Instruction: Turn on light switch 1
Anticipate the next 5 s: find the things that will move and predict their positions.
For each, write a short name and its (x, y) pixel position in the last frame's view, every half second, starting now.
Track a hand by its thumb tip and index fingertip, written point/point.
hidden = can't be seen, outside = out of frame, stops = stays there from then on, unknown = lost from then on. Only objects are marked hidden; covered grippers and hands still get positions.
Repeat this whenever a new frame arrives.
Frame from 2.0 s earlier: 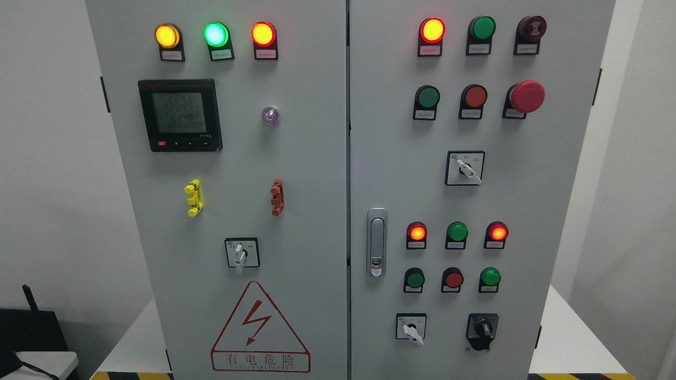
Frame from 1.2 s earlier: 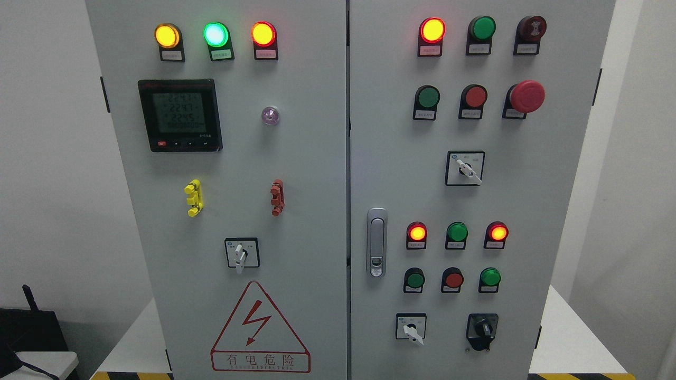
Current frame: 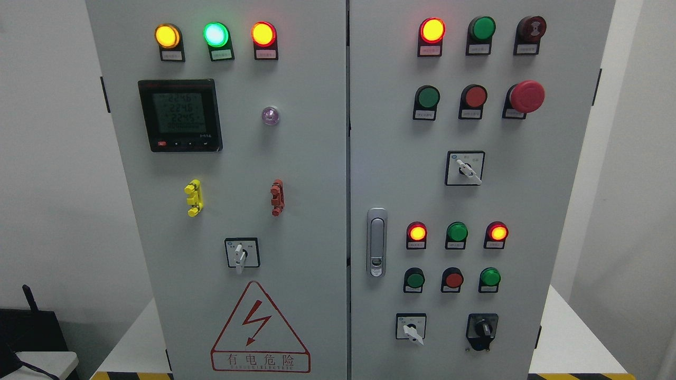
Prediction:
dark grey robot hand: outside outside outside outside outside (60, 353)/(96, 332) (119, 331)/(147, 319) (173, 301)/(191, 297) (206, 281)/(212, 283) (223, 272)/(219, 278) (232, 262)/(226, 273)

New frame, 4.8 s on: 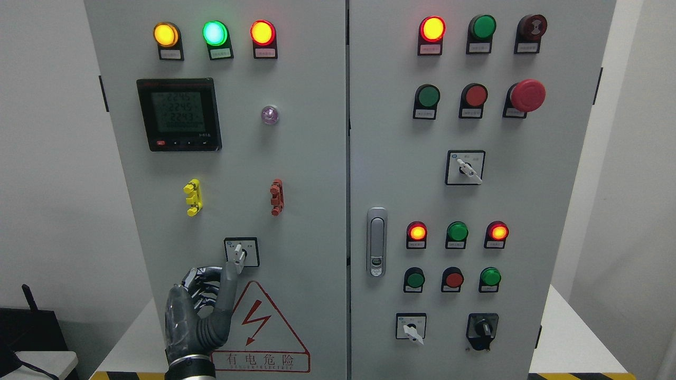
dark grey robot hand: (230, 265)/(224, 274) (236, 258)/(229, 271) (241, 254)/(233, 268) (244, 252)/(235, 266) (242, 252)/(235, 266) (241, 249)/(235, 264) (246, 250)/(235, 264) stops

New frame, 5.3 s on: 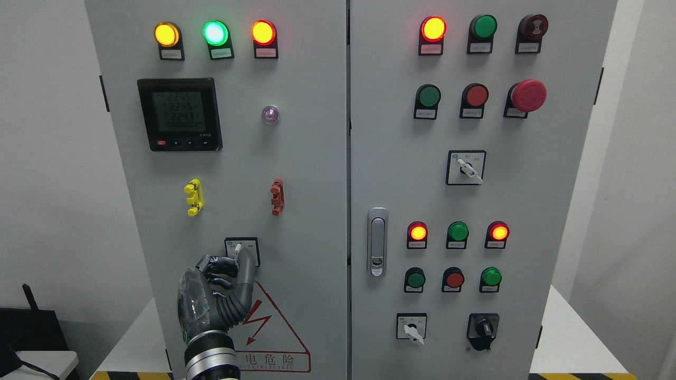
dark grey robot hand: (247, 251)/(236, 264) (247, 251)/(236, 263) (246, 251)/(237, 263) (245, 250)/(237, 263) (242, 249)/(236, 263) (238, 249)/(235, 263) (234, 248)/(234, 264) (237, 249)/(233, 264) (240, 249)/(231, 265) (241, 251)/(230, 268) (237, 257)/(228, 275)

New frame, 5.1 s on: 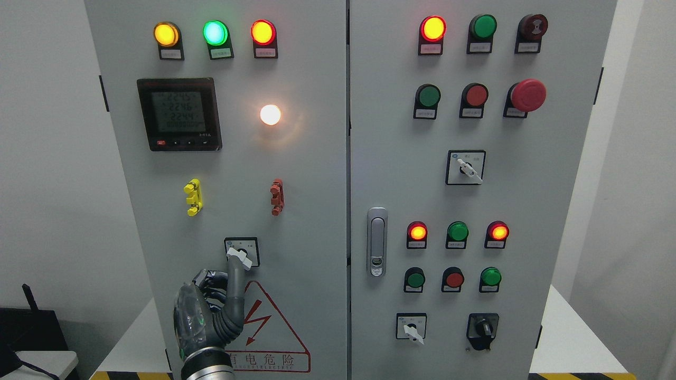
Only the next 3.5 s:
dark grey robot hand: (236, 259)/(227, 277) (225, 270)/(219, 286) (182, 323)/(176, 339) outside outside outside outside outside

